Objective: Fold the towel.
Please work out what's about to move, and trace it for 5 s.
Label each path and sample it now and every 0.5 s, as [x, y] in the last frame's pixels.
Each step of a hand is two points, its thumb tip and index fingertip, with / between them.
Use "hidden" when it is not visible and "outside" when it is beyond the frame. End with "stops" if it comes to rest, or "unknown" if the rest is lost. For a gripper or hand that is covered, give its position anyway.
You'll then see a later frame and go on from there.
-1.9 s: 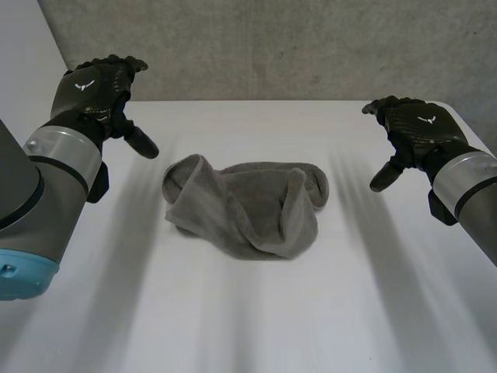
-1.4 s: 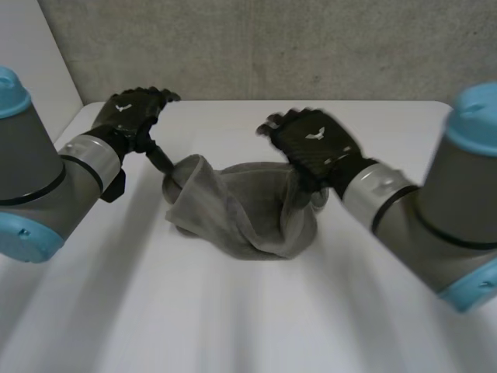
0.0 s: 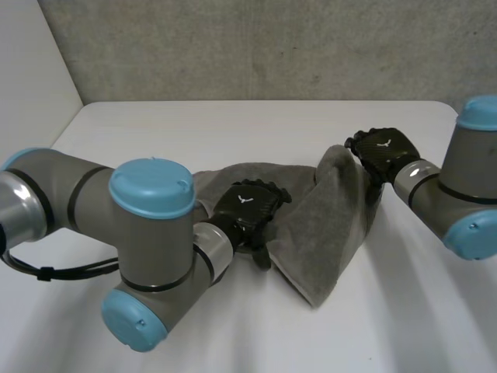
gray towel: [286, 214] [287, 217] [288, 219] [289, 215] [282, 200] [266, 146] [265, 163] [267, 194] [268, 199] [272, 200] [282, 200]
left robot hand: [266, 266]/[289, 200] [218, 248]/[242, 188] [183, 234]/[204, 186] [198, 220]/[208, 195] [195, 202]/[205, 178] [191, 129]/[198, 104] [193, 177]/[203, 154] [191, 225]/[202, 204] [187, 231]/[195, 209] [178, 238]/[186, 217] [180, 243]/[186, 223]
right robot hand: [368, 198]/[348, 145] [322, 254]/[304, 190] [285, 302]/[268, 241] [291, 284]/[279, 250] [295, 234]/[285, 206] [334, 127]/[317, 102] [354, 174]/[334, 152] [365, 232]/[346, 207] [379, 246]/[363, 217] [395, 246]/[383, 226] [425, 231]/[411, 211]

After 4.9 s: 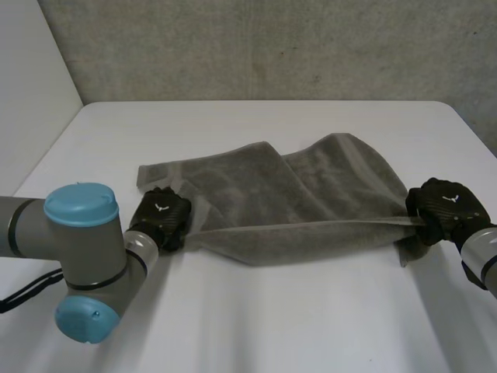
gray towel: [281, 200] [285, 200] [286, 157] [282, 122] [292, 165] [297, 185] [299, 187] [300, 185] [300, 187] [297, 168] [289, 130]
left robot hand: [180, 243]/[186, 222] [178, 245]/[184, 225] [164, 132]/[172, 112] [148, 119]/[156, 99] [158, 182]/[169, 165] [169, 214]/[181, 196] [174, 226]/[186, 207] [177, 233]/[189, 214] [179, 246]/[192, 228] [152, 187]/[164, 166] [95, 66]/[106, 37]
right robot hand: [423, 232]/[409, 211] [434, 227]/[420, 208] [427, 145]/[410, 124] [414, 114]/[395, 88] [411, 183]/[392, 162] [414, 212]/[395, 190] [424, 215]/[407, 195] [435, 213]/[422, 195] [436, 211]/[422, 193] [455, 170]/[442, 148] [495, 64]/[484, 37]

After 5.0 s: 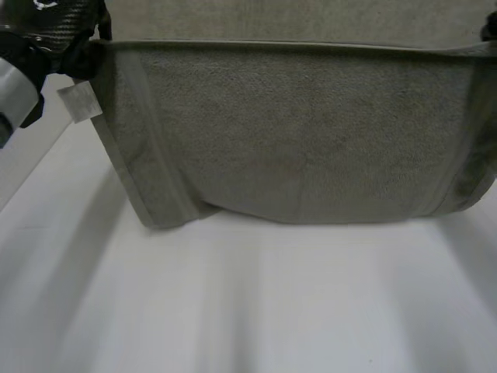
gray towel: [289, 130] [293, 96] [298, 129] [310, 168] [315, 190] [318, 208] [317, 210] [316, 209] [316, 208] [324, 209] [338, 211]
left robot hand: [95, 66]/[106, 37] [115, 41]/[123, 20] [129, 120]/[139, 97] [122, 160]/[131, 141] [153, 176]/[163, 157] [178, 191]/[189, 171] [178, 198]/[191, 175] [173, 212]/[192, 174] [168, 225]/[194, 172] [165, 229]/[194, 170] [162, 228]/[191, 168]
right robot hand: [495, 64]/[484, 37] [469, 38]/[456, 18] [458, 118]/[439, 95] [490, 144]/[475, 124] [456, 164]/[440, 146] [427, 181]/[410, 165] [427, 191]/[409, 173] [451, 212]/[430, 186] [474, 234]/[450, 200] outside outside

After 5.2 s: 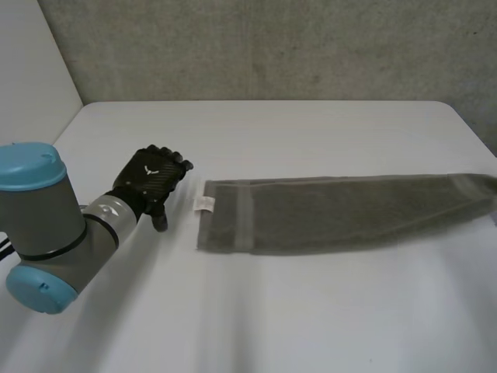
gray towel: [343, 212] [321, 211] [299, 210] [290, 210] [290, 210] stops
left robot hand: [162, 228]/[190, 167] [164, 223]/[193, 162] [167, 219]/[196, 157] [192, 220]/[220, 171] [226, 224]/[251, 194] [232, 224]/[253, 199] [232, 223]/[253, 200] [232, 223]/[252, 201] [227, 236]/[249, 210] [220, 244]/[243, 215] [204, 237]/[226, 204]
right robot hand: outside outside [293, 164]/[248, 105] [326, 198]/[287, 145] [369, 243]/[341, 203] [367, 244]/[349, 218] [367, 247]/[349, 221] [368, 249]/[348, 224] [370, 249]/[351, 226] [376, 253]/[357, 221] [380, 236]/[362, 203]

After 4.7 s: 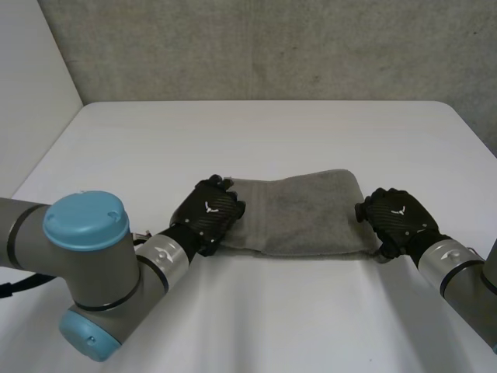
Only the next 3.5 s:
gray towel: [287, 217] [291, 212] [285, 211] [264, 217] [261, 220] [262, 222] [259, 223] [257, 223]
left robot hand: [217, 244]/[240, 214] [196, 232]/[217, 197] [179, 221]/[197, 180] [166, 211]/[181, 167] [196, 223]/[211, 176] [237, 240]/[252, 191] [227, 232]/[244, 179] [214, 223]/[232, 167]
right robot hand: [380, 256]/[360, 218] [381, 224]/[364, 193] [343, 216]/[326, 191] [248, 246]/[225, 222] [259, 249]/[236, 212] [297, 245]/[276, 191] [297, 233]/[277, 172] [292, 225]/[272, 160]

